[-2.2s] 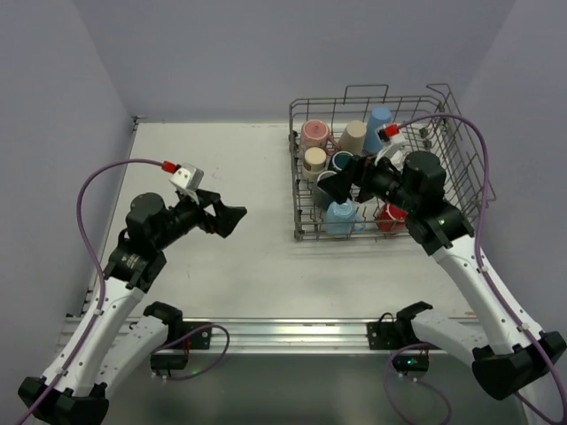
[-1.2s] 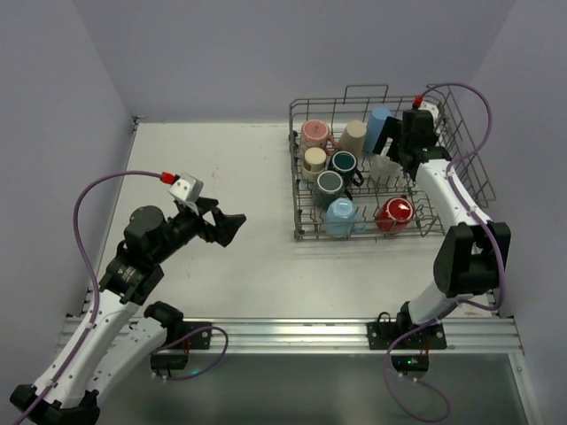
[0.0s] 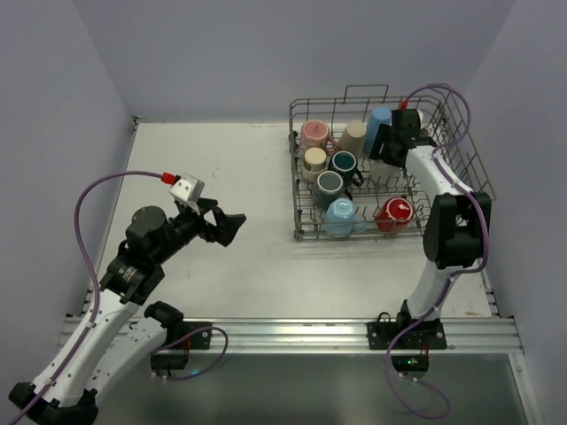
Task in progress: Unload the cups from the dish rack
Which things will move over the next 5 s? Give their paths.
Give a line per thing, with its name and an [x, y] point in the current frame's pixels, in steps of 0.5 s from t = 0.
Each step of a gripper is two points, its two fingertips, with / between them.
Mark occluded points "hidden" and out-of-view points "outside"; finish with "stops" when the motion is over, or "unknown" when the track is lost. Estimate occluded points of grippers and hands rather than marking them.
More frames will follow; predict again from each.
white mug: [383, 169] [386, 161] [387, 146] [367, 146] [353, 149] [350, 151] [336, 146] [275, 131] [188, 133] [168, 161] [164, 156]
robot's left gripper: [217, 201]/[244, 216] [218, 201]/[245, 215] [242, 199]/[263, 211] [295, 166]/[309, 170] [320, 142]/[332, 145] [339, 150]/[343, 153] [340, 151]/[341, 152] [284, 124]/[285, 123] [187, 126]/[190, 125] [173, 154]/[176, 153] [172, 153]/[175, 152]
robot's right gripper: [377, 157]/[401, 164] [380, 150]/[405, 157] [389, 129]/[411, 143] [370, 138]/[378, 155] [364, 139]/[362, 154] [360, 143]/[357, 156] [358, 142]/[354, 156] [355, 152]/[357, 163] [341, 174]/[358, 177] [339, 180]/[360, 182] [339, 180]/[360, 182]

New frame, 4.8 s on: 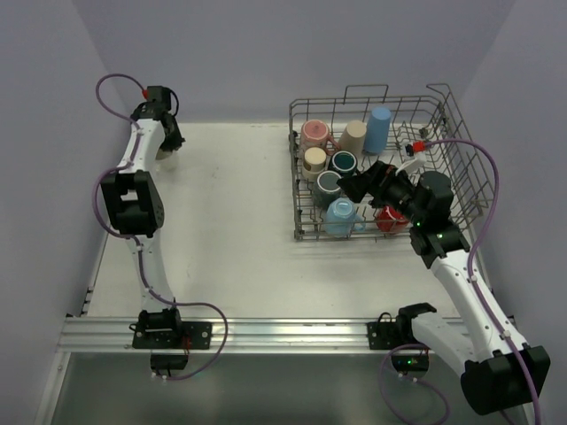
light blue mug: [341, 217] [341, 217] [341, 217] [341, 217] [341, 217] [341, 217] [341, 213] [339, 188] [338, 178] [335, 182] [331, 181]
robot's left gripper: [173, 150]/[175, 149] [168, 151]/[176, 149] [160, 146]/[179, 141] [165, 110]/[194, 100] [214, 175]/[239, 180] [211, 195]/[236, 202] [215, 197]/[239, 206] [245, 189]/[258, 196] [300, 182]/[307, 188] [310, 180]/[317, 184] [322, 184]/[322, 184]
robot's right gripper: [339, 180]/[360, 182] [338, 180]/[360, 183] [338, 185]/[362, 188] [332, 205]/[362, 204] [324, 212]/[355, 206] [326, 214]/[355, 206] [329, 211]/[354, 204] [336, 177]/[362, 177] [336, 176]/[353, 179] [339, 175]/[352, 177] [338, 174]/[349, 177]

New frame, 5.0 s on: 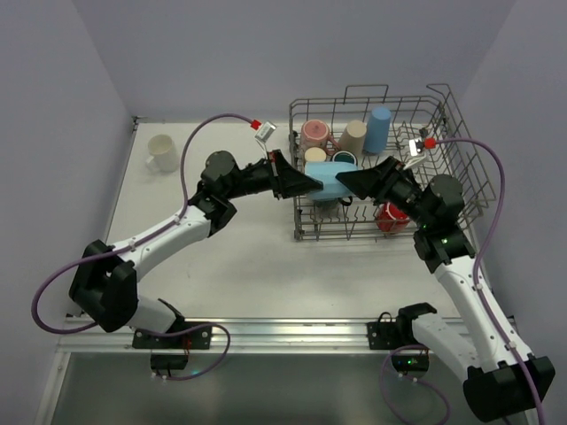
light blue mug: [331, 181] [316, 171] [260, 145] [218, 159] [205, 161] [202, 159] [201, 155] stops
robot's left gripper: [322, 184]/[322, 184] [311, 174]/[312, 175] [240, 119]/[242, 119] [226, 152]/[227, 152] [210, 157]/[212, 157] [211, 159]/[213, 159] [200, 151]/[213, 152] [194, 145]/[223, 146] [231, 132]/[263, 139] [229, 194]/[255, 207] [231, 200]/[256, 214]
robot's right gripper: [338, 174]/[349, 177] [332, 177]/[344, 180] [335, 186]/[352, 187] [327, 208]/[347, 206] [322, 211]/[343, 209] [320, 212]/[342, 210] [325, 204]/[349, 202] [336, 198]/[364, 199] [369, 189]/[400, 199] [385, 196]/[416, 208] [383, 197]/[415, 208]

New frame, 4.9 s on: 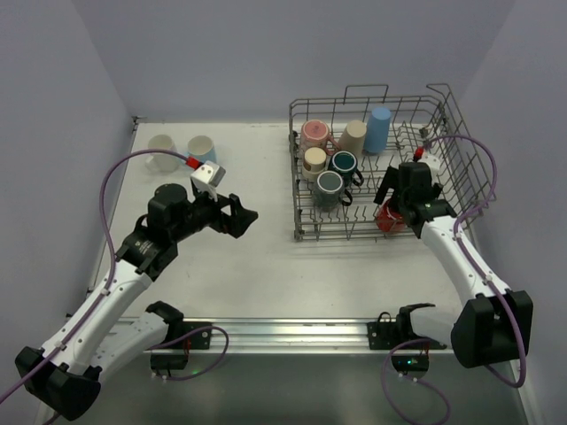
red mug: [394, 215] [394, 215] [394, 214] [395, 208] [383, 198] [345, 188] [334, 191] [330, 192] [292, 173] [241, 154] [239, 156]
robot's left gripper: [231, 200]/[256, 214] [231, 200]/[256, 215] [233, 201]/[258, 218] [233, 201]/[258, 218] [249, 203]/[270, 219] [299, 194]/[307, 201] [322, 190]/[326, 195] [327, 195]/[327, 195] [286, 150]/[287, 150] [249, 156]/[251, 156] [249, 149]/[250, 150]
robot's right gripper: [383, 196]/[414, 207] [384, 204]/[417, 212] [382, 208]/[414, 213] [383, 206]/[413, 212] [375, 182]/[404, 191] [344, 180]/[358, 184] [338, 190]/[345, 191] [334, 194]/[338, 193] [335, 198]/[346, 197] [336, 203]/[351, 203] [331, 208]/[347, 206]

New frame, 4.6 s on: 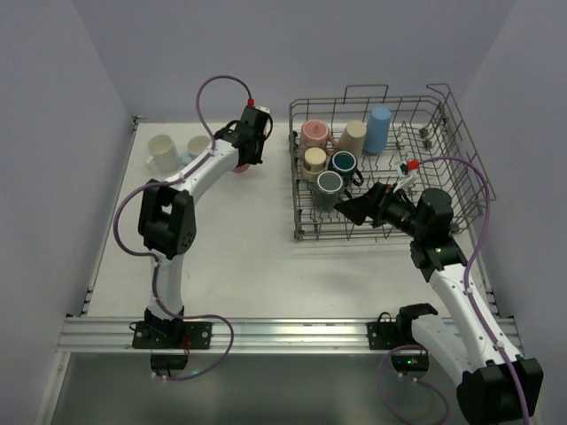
gray mug: [329, 190] [329, 190] [329, 190] [329, 190] [329, 190] [329, 190] [329, 190] [329, 190] [329, 190] [324, 174] [326, 175]
robot's left gripper: [249, 158]/[250, 158] [249, 152]/[250, 152] [247, 158]/[248, 158] [244, 156]/[249, 158] [235, 151]/[254, 157] [230, 117]/[261, 121] [235, 145]/[266, 152] [226, 180]/[255, 189] [226, 189]/[254, 200] [253, 189]/[274, 200] [291, 181]/[304, 185]
robot's right gripper: [336, 204]/[352, 203] [328, 209]/[345, 207] [323, 206]/[342, 206] [323, 202]/[346, 203] [327, 188]/[355, 188] [323, 193]/[351, 186] [320, 193]/[348, 183] [315, 189]/[343, 179] [315, 190]/[341, 180] [317, 170]/[346, 167] [334, 166]/[356, 172]

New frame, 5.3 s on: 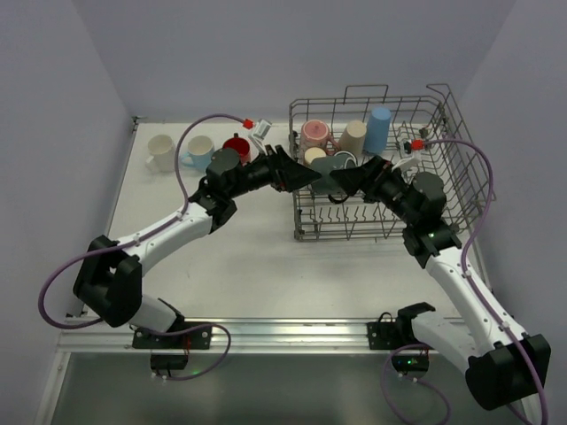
gray mug: [330, 176] [327, 174] [316, 167] [220, 166] [172, 194] [164, 190] [161, 195] [160, 197] hidden hidden hidden
robot's left gripper: [310, 172]/[321, 175] [323, 173]/[324, 173] [316, 166]/[317, 167] [215, 166]/[217, 166] [184, 195]/[186, 195] [176, 185]/[178, 185] [162, 192]/[178, 189] [155, 167]/[185, 158] [222, 180]/[246, 187] [222, 188]/[247, 200] [222, 188]/[247, 199]
robot's right gripper: [333, 171]/[350, 175] [332, 171]/[344, 175] [330, 172]/[341, 177] [332, 181]/[350, 183] [316, 199]/[337, 197] [315, 201]/[337, 198] [315, 199]/[339, 197] [321, 179]/[348, 178] [330, 169]/[360, 162] [333, 169]/[361, 158] [329, 169]/[356, 158]

